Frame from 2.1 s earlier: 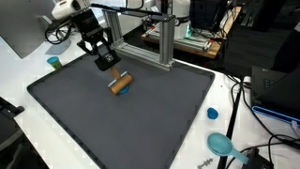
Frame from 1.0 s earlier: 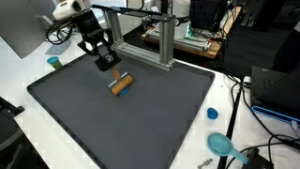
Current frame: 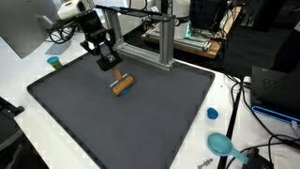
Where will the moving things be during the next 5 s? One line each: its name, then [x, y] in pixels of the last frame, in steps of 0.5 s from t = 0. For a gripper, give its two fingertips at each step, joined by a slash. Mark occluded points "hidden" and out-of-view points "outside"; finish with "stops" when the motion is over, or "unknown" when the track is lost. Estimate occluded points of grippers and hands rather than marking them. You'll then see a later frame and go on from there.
wooden roller with black grip block: [117, 75] [118, 75] [120, 75] [124, 75] [129, 76] [124, 67] [133, 70] [138, 74] [131, 75] [124, 76] [121, 78]
gripper: [106, 62]/[114, 56] [107, 62]/[115, 57] [109, 62]/[116, 57] [114, 63]/[120, 57] [123, 65]/[130, 59] [106, 39]/[118, 35] [129, 60]/[139, 56] [136, 62]/[145, 57] [126, 62]/[136, 57] [119, 65]/[130, 60] [117, 70]/[127, 66]

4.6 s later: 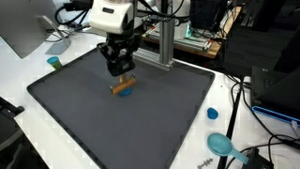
wooden roller with black grip block: [122, 77] [121, 78] [120, 78] [115, 73] [113, 70] [106, 34] [108, 28] [113, 25] [131, 22] [139, 21] [142, 23]
gripper: [117, 65]/[127, 61] [117, 70]/[127, 66] [116, 70]/[126, 65] [113, 69]/[122, 65] [105, 59]/[116, 56] outside [95, 7]/[109, 7] outside outside [130, 2]/[139, 2] [130, 2]/[139, 3]

